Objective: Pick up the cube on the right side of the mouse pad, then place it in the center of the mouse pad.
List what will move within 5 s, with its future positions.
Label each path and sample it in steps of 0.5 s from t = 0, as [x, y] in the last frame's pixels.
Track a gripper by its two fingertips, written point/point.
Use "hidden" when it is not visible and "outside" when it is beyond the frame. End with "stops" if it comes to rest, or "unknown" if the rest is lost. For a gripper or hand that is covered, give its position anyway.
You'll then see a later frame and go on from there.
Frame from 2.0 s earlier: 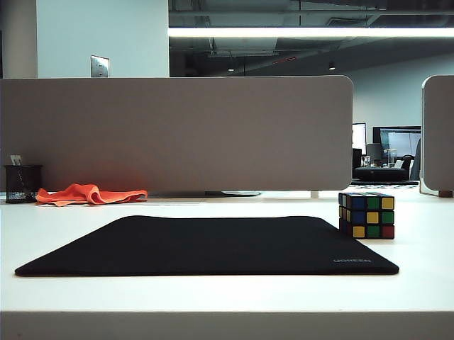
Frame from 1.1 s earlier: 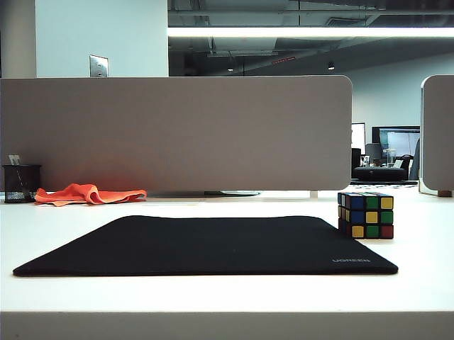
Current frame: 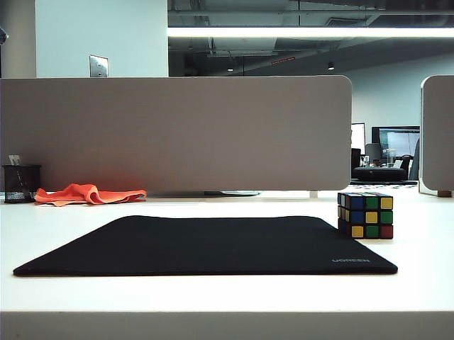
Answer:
Rubik's cube: [367, 215] [367, 215] [367, 215] [367, 215] [367, 215] [367, 215] [367, 215] [367, 208] [361, 167] [284, 77] [239, 149]
robot's left gripper: outside/[3, 37] outside/[5, 36] outside/[23, 33] outside/[33, 4] [20, 5]/outside [20, 11]/outside [20, 12]/outside [20, 14]/outside [20, 15]/outside [20, 16]/outside [19, 19]/outside
robot's right gripper: outside outside [373, 26]/[429, 35] [355, 104]/[414, 112] [355, 168]/[414, 172] [342, 192]/[399, 196] [340, 201]/[393, 205] [347, 201]/[386, 204] [347, 154]/[385, 156] [264, 59]/[297, 70] [220, 139]/[253, 146]

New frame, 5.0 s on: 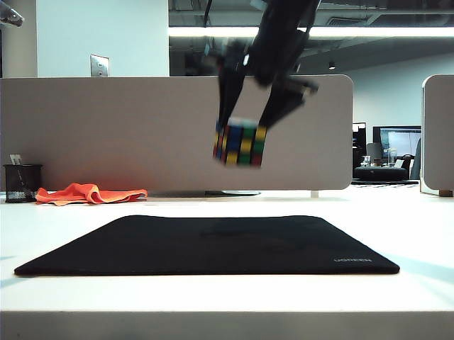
Rubik's cube: [240, 143] [227, 210] [221, 212] stops
robot's left gripper: [19, 18]/outside [18, 20]/outside [21, 17]/outside [11, 22]/[14, 20] [10, 13]/[12, 12] [3, 93]/[5, 92] [12, 97]/[15, 97] outside/[2, 148] outside outside [10, 158]/[13, 158]
robot's right gripper: [222, 131]/[254, 139] [204, 194]/[243, 198] [225, 112]/[259, 119] outside outside outside outside outside outside stops

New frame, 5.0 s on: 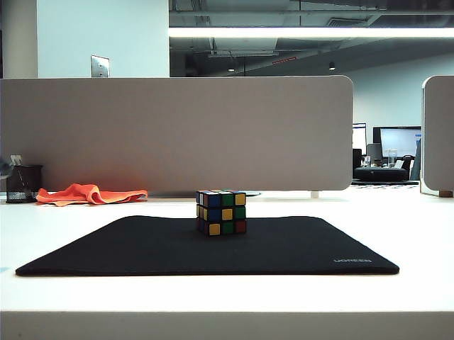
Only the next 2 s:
robot's left gripper: [8, 167]/[10, 167] outside outside outside outside

